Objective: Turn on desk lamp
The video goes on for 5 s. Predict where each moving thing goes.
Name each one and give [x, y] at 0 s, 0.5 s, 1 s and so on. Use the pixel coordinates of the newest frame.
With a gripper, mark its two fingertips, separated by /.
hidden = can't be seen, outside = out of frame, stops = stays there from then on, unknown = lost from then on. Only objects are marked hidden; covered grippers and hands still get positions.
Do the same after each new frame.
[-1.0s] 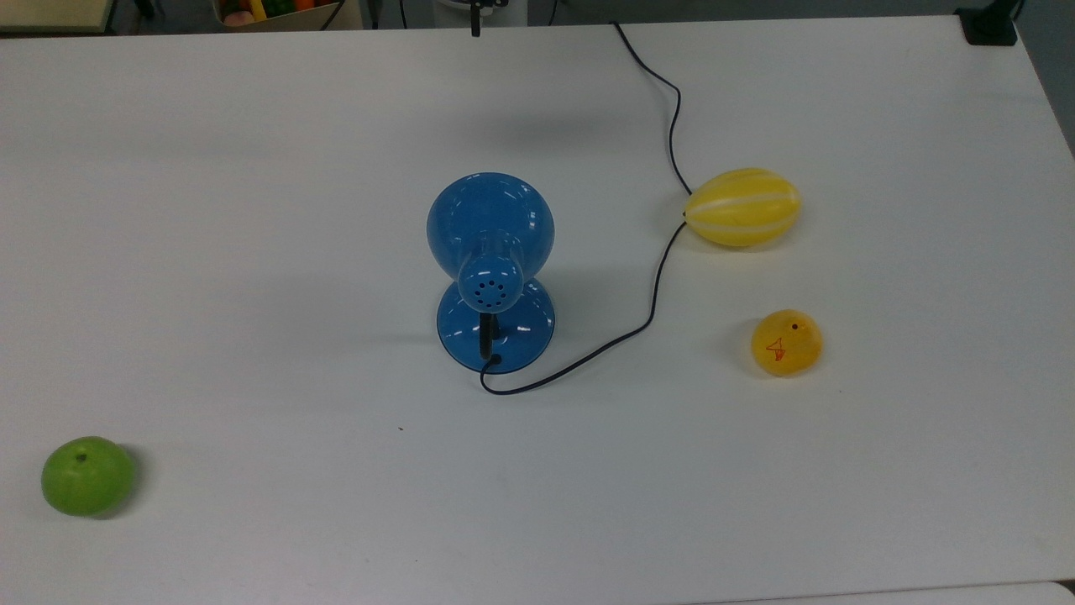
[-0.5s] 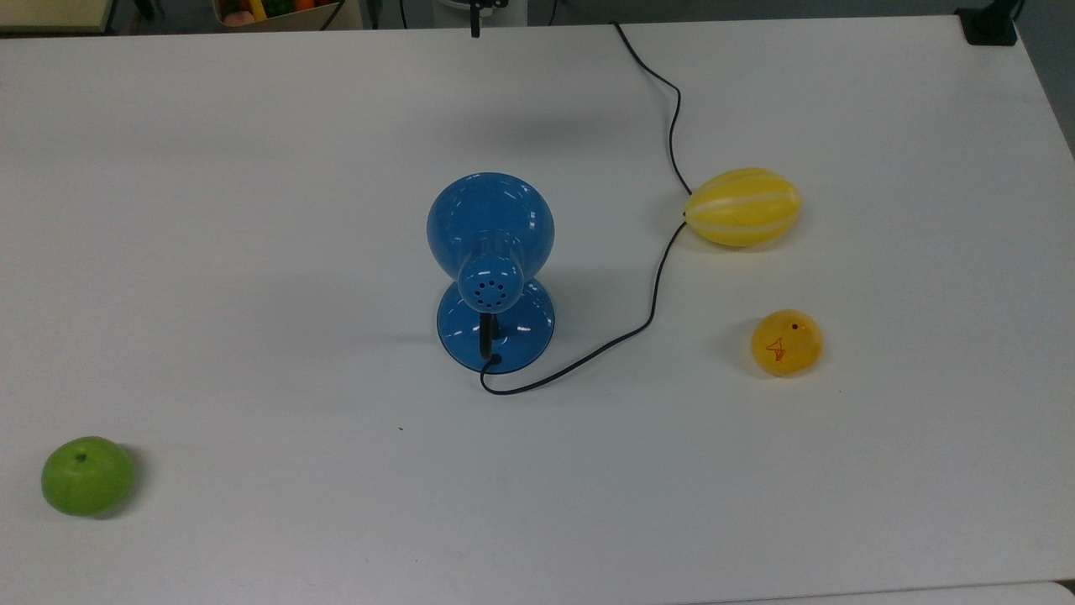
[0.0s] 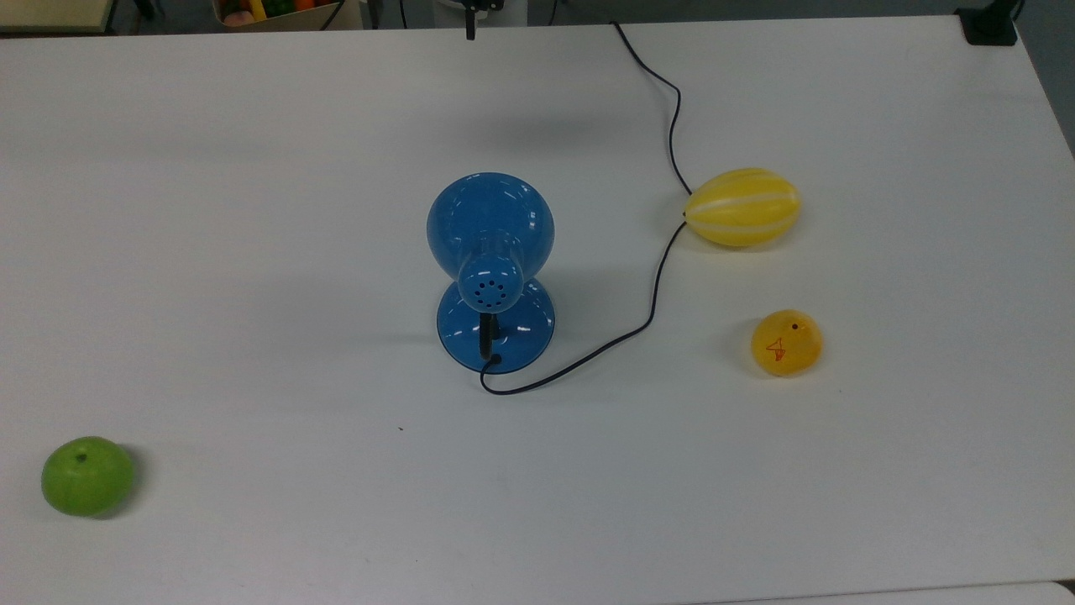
black two-finger gripper: [467, 39]/[474, 39] [426, 40]/[434, 41] [423, 54]/[431, 56] [439, 111]/[447, 113] [456, 180]/[464, 181] [470, 229]/[477, 231] [475, 250]/[482, 251] [475, 258]/[482, 260] [480, 266]/[487, 267] stops

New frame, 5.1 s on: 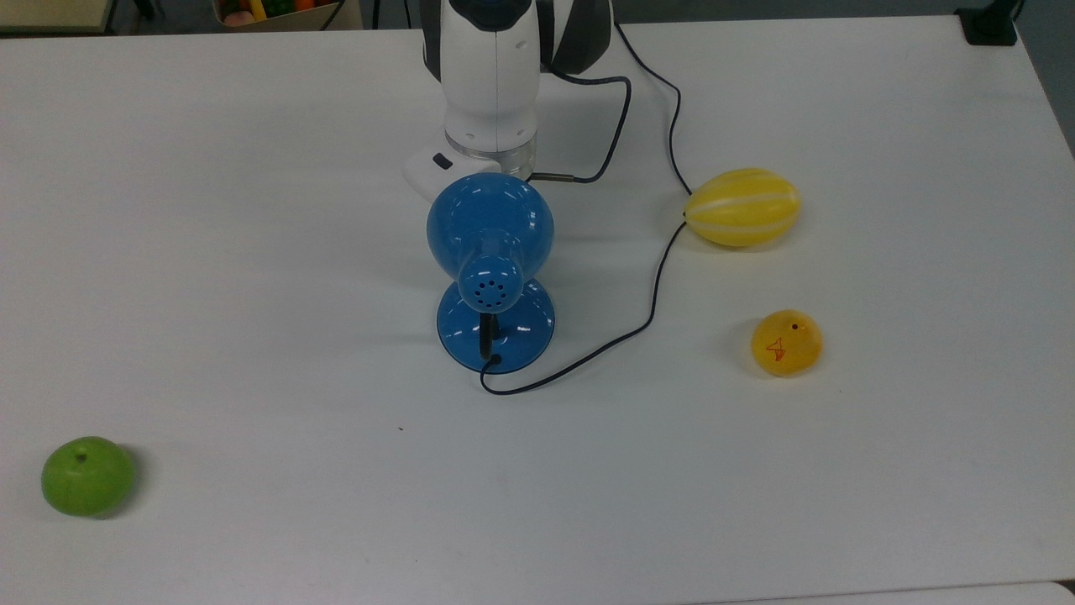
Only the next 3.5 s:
black two-finger gripper: [484, 274]/[490, 276] [484, 274]/[490, 276] [484, 277]/[490, 278] [484, 277]/[490, 279] [480, 259]/[487, 260] [472, 186]/[481, 186] [458, 84]/[465, 84] [444, 52]/[452, 52]

